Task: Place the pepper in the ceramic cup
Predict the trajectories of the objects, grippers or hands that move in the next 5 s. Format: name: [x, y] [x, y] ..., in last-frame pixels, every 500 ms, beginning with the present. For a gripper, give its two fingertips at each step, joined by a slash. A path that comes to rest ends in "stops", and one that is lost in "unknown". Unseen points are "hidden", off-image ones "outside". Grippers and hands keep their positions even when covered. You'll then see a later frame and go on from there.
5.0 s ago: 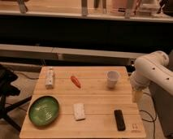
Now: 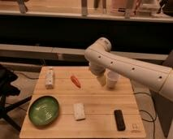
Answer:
robot's right gripper: [102, 86]/[90, 72] [99, 85]/[86, 73] [97, 85]/[84, 73] [95, 85]/[82, 74] [95, 85]/[81, 75] [94, 86]/[80, 76] [93, 86]/[79, 77] [93, 87]/[78, 79] [91, 88]/[76, 80] [91, 89]/[76, 82] [91, 89]/[76, 83]

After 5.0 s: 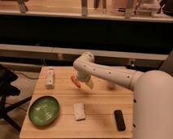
robot's right gripper: [91, 89]/[76, 83] [90, 89]/[74, 84] [89, 88]/[74, 84] [89, 87]/[74, 84] [90, 87]/[74, 84] [90, 87]/[74, 85] [91, 88]/[75, 85] [91, 89]/[75, 86] [91, 89]/[75, 87] [90, 90]/[76, 89] [87, 91]/[80, 90]

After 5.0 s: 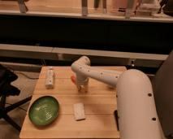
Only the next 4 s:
robot's right gripper: [87, 91]/[80, 90] [86, 90]/[85, 90] [88, 89]/[86, 89] [89, 89]/[80, 88] [94, 89]/[77, 88] [92, 89]/[76, 88] [92, 87]/[76, 86] [91, 87]/[75, 87] [91, 87]/[75, 87]

